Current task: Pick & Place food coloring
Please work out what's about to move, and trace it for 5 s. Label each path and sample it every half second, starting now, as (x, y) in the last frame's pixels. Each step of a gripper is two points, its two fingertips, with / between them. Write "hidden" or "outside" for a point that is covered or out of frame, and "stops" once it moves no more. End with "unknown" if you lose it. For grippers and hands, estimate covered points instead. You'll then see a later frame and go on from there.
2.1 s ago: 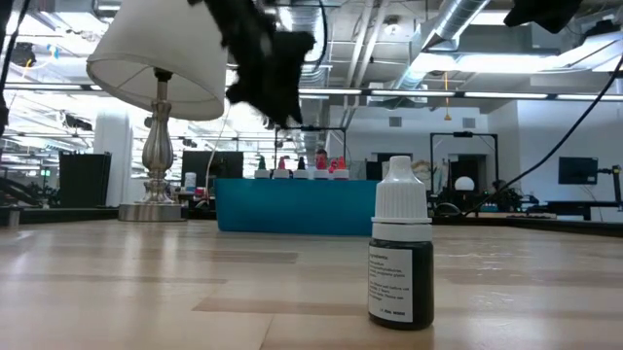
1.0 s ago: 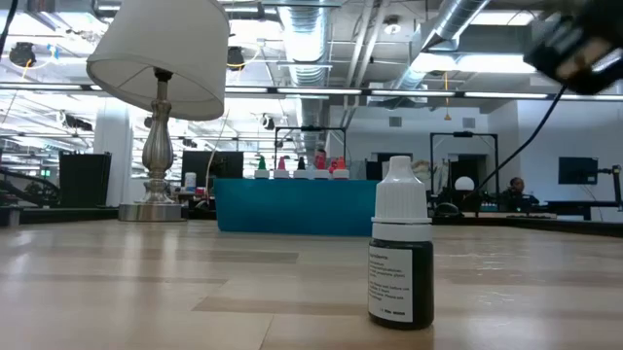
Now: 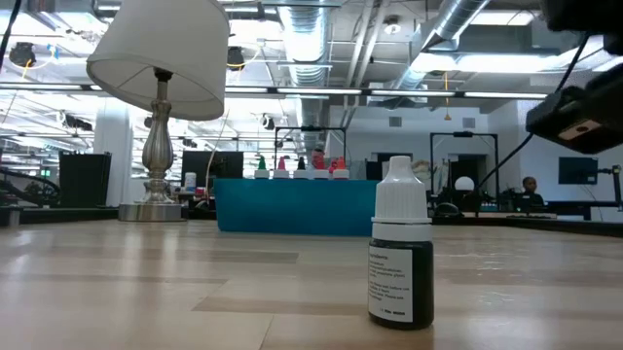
green food coloring bottle: hidden hidden hidden hidden hidden (476, 106) (362, 100) (358, 135) (386, 171) (383, 178) hidden
robot's right gripper: outside outside outside outside outside (493, 81)/(483, 91) (365, 82)/(365, 87) (355, 126)/(356, 128) (383, 170)/(384, 171) (378, 173)/(379, 174) (373, 172)/(374, 173)

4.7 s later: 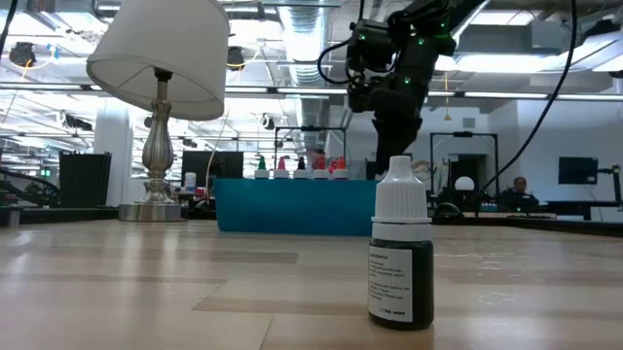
robot's right gripper: (378, 174)/(379, 174) (380, 181)/(381, 181) (374, 180)/(374, 181) (382, 192)/(382, 192) (375, 190)/(376, 190) (374, 189)/(375, 190) (377, 205)/(378, 205) (378, 206)/(379, 206) (378, 205)/(379, 206) (377, 205)/(379, 205) (367, 180)/(369, 181)

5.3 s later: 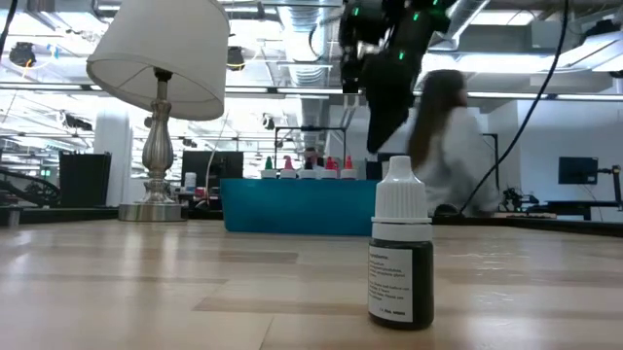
robot's right gripper: (371, 155)/(372, 157) (385, 60)/(381, 69) outside outside outside outside outside outside outside outside outside

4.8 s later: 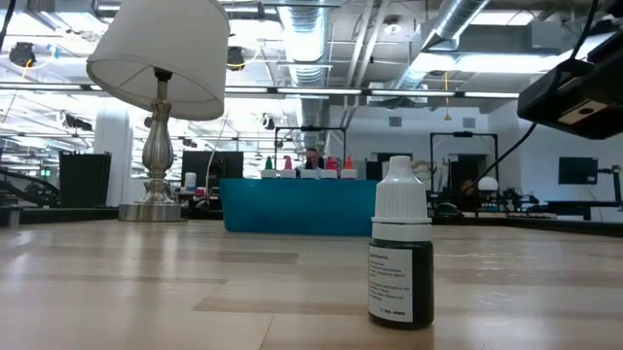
dark blue food coloring bottle: hidden hidden hidden (523, 119) (430, 115) (389, 143) (382, 152) (386, 166) hidden (387, 170) hidden
robot's left gripper: outside outside outside outside outside outside (193, 9)/outside (193, 17)/outside (191, 18)/outside (191, 18)/outside (189, 22)/(195, 2)
robot's right gripper: outside outside outside (619, 134)/(593, 143) (427, 98)/(423, 103) (390, 137)/(389, 138) (380, 148)/(381, 149) (386, 159)/(386, 160) (394, 175)/(393, 176) (386, 176)/(385, 177) (393, 188)/(392, 188)

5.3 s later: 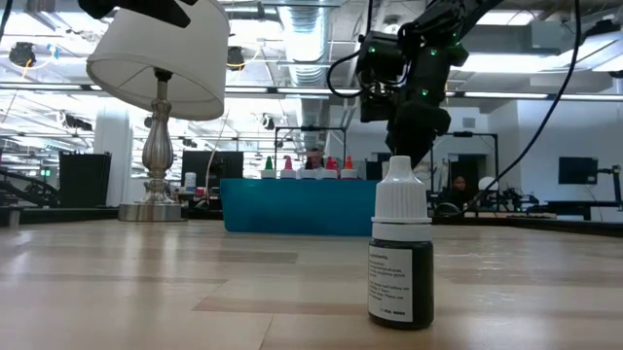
robot's left gripper: (188, 23)/(194, 3) (188, 23)/(194, 3) (188, 23)/(194, 3) (188, 23)/(194, 3) (188, 23)/(194, 3) (186, 22)/outside outside (329, 14)/outside (363, 88)/(374, 25) (432, 174)/(464, 125) (401, 233)/(420, 217)
robot's right gripper: (393, 188)/(392, 188) (394, 188)/(392, 188) (394, 186)/(391, 188) (394, 186)/(391, 187) (385, 174)/(381, 177) (386, 103)/(373, 117) (455, 92)/(441, 108) outside/(591, 111) outside outside/(615, 90) outside/(616, 91)

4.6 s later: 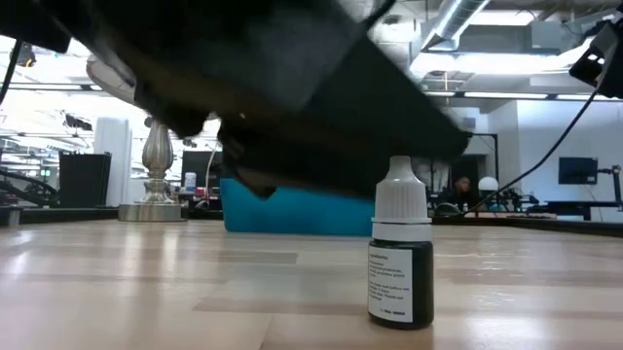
dark white-capped food coloring bottle: (401, 246) (404, 244) (413, 226) (444, 142) (397, 107) (318, 126) (267, 154) (256, 169) (254, 180) hidden hidden
robot's left gripper: (432, 191)/(465, 147) (406, 229)/(421, 214) (409, 226)/(418, 218) (450, 165)/(465, 151) (406, 86)/(415, 77) (320, 116)/(325, 114) (265, 143)/(269, 141) (253, 167)/(256, 165) (255, 172)/(258, 171) (256, 175)/(258, 174) (262, 187)/(265, 186)
robot's right gripper: outside/(615, 91) outside/(616, 91) outside/(607, 88) (621, 65)/(596, 87) (594, 62)/(573, 82) (539, 78)/(529, 94) (500, 90)/(496, 103) (476, 97)/(474, 108) (469, 100)/(468, 111) stops

